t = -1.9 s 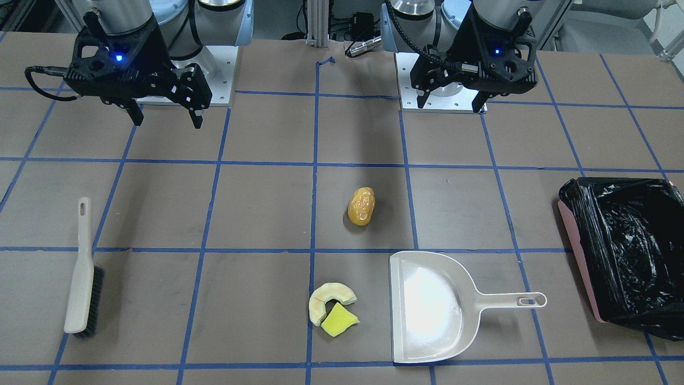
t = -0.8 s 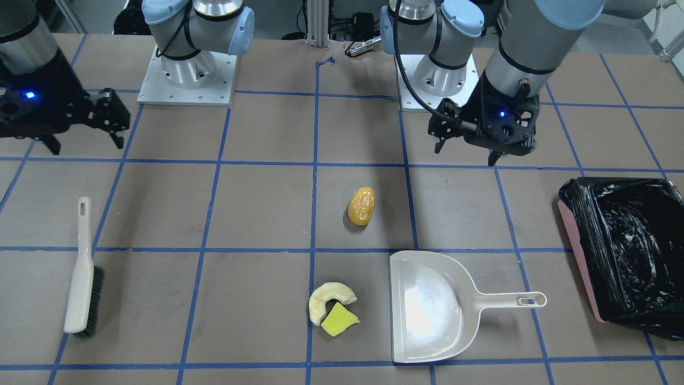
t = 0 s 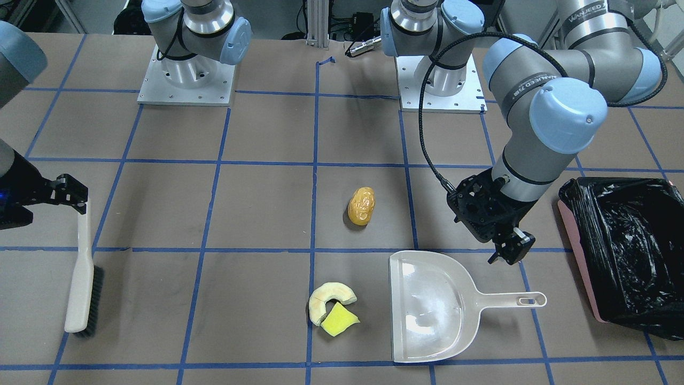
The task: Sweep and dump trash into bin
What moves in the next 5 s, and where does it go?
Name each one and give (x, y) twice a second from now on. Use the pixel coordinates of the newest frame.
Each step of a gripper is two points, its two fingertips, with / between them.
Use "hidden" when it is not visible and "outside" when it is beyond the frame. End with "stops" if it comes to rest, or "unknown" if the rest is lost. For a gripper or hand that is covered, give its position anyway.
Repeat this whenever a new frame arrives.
white hand brush: (82, 278) (82, 278) (82, 278) (81, 278) (84, 279) (123, 285) (187, 287) (249, 289) (284, 293) (302, 292) (334, 291)
pale curved peel: (328, 298) (328, 298) (328, 298) (328, 298) (328, 298) (328, 298) (328, 298) (328, 298) (328, 298) (333, 298) (363, 295)
yellow sponge piece: (339, 320) (339, 320) (339, 320) (339, 320) (339, 320) (339, 320) (339, 320) (339, 320) (339, 320) (343, 319) (376, 310)
robot's left gripper: (489, 258)/(458, 221) (496, 289)/(475, 247) (501, 306)/(481, 264) (503, 307)/(485, 266) (498, 316)/(481, 275) (484, 321)/(469, 280) (475, 317)/(464, 277) (480, 322)/(468, 282) (480, 321)/(469, 281) (474, 317)/(466, 287) (469, 305)/(467, 301)
robot's right gripper: (83, 211)/(34, 219) (107, 220)/(62, 228) (106, 227)/(71, 234) (96, 229)/(84, 232) (90, 230)/(78, 233) (136, 237)/(123, 239) (207, 235)/(195, 236) (262, 237)/(250, 238) (296, 243)/(284, 243) (309, 242)/(298, 242) (341, 244)/(330, 243)

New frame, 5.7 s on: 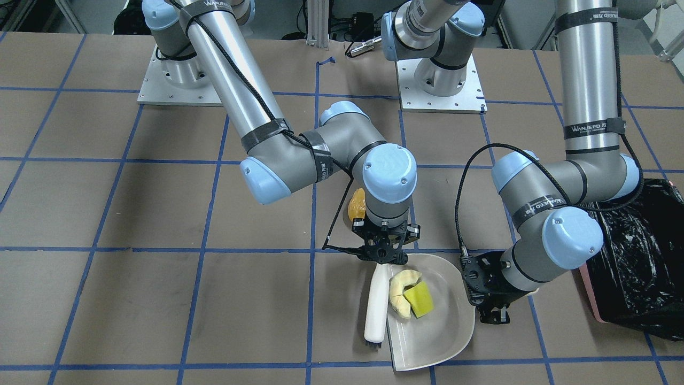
white hand brush: (378, 290) (366, 287) (339, 283) (325, 248) (311, 213) (321, 205) (334, 203) (349, 203) (364, 207) (380, 212) (365, 212)
white dustpan: (436, 308) (445, 302) (454, 292) (444, 258) (435, 223) (433, 219) (432, 219) (432, 219) (434, 220) (435, 221) (442, 225)
orange-brown potato: (361, 206) hidden hidden hidden (361, 206) (363, 207) (365, 207) (375, 212) (400, 226) (425, 240) (443, 249)
pale curved peel: (402, 291) (420, 284) (434, 274) (426, 242) (418, 209) (416, 205) (415, 206) (417, 207) (423, 209) (428, 211) (437, 214)
yellow sponge piece: (419, 298) (439, 290) (454, 280) (444, 248) (434, 217) (432, 212) (431, 213) (433, 214) (440, 214) (447, 215) (456, 217)
robot's left gripper: (470, 304)/(469, 300) (479, 305)/(478, 301) (491, 288)/(490, 284) (479, 248)/(478, 244) (468, 221)/(468, 218) (467, 222)/(466, 219) (466, 222)/(465, 219) (465, 222)/(465, 219) (465, 222)/(465, 219) (468, 223)/(468, 220) (476, 227)/(475, 223)
robot's right gripper: (388, 244)/(377, 242) (403, 237)/(392, 236) (354, 231)/(342, 229) (309, 200)/(297, 198) (322, 170)/(311, 168) (340, 166)/(330, 164) (352, 166)/(342, 164) (370, 164)/(360, 162) (407, 175)/(397, 172) (416, 176)/(406, 173) (383, 173)/(373, 170)

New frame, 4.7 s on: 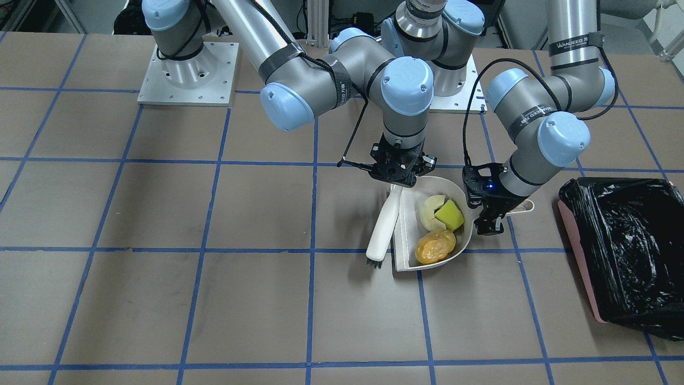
white hand brush: (386, 214) (336, 216) (265, 225) (204, 243) (143, 262) (82, 280) (82, 285) stops
white dustpan: (436, 221) (464, 227) (518, 231) (573, 213) (627, 196) (680, 178) (682, 168) (677, 192) (671, 219) (633, 248) (549, 280)
orange-brown potato: (435, 246) (468, 251) (525, 256) hidden hidden hidden (649, 258) hidden hidden hidden hidden
pale curved peel: (431, 212) (456, 215) (505, 215) (565, 198) (624, 181) (682, 166) (626, 222) (618, 229) (615, 231) (613, 232) hidden
yellow sponge piece: (450, 215) (477, 217) (526, 217) hidden hidden hidden (674, 206) hidden hidden hidden hidden
robot's left gripper: (470, 224)/(469, 220) (483, 230)/(482, 226) (556, 225)/(553, 221) (644, 195)/(641, 192) outside outside outside outside outside outside (584, 298)/(583, 294)
robot's right gripper: (407, 176)/(396, 173) (360, 171)/(348, 168) (282, 176)/(269, 175) (192, 197)/(179, 197) (124, 220)/(111, 220) (105, 229)/(92, 228) (102, 235)/(89, 235) (99, 238)/(87, 239) (99, 242)/(87, 242) (99, 244)/(87, 244) (105, 245)/(75, 245)

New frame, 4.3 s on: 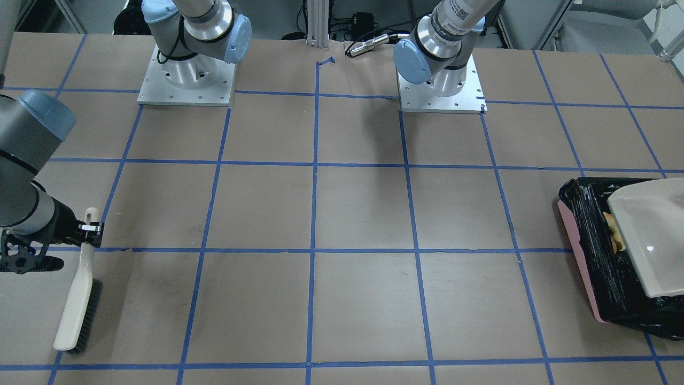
white dustpan: (668, 235) (584, 267) (500, 298) (470, 306) (454, 309) (439, 311) (430, 312) (424, 312) (418, 313) stops
robot's left gripper: outside (627, 285)/(626, 281) (533, 309)/(532, 304) (495, 315)/(495, 311) (484, 317)/(484, 313) (480, 323)/(477, 303) (455, 307)/(445, 278) (477, 269)/(462, 240) (508, 217)/(476, 195) (523, 153)/(483, 143) (519, 129)/(480, 126)
robot's right gripper: (99, 243)/(87, 243) (103, 245)/(80, 245) (101, 245)/(69, 243) (88, 213)/(38, 209) (141, 180)/(90, 175) (181, 163)/(128, 158) (182, 151)/(129, 148) stops

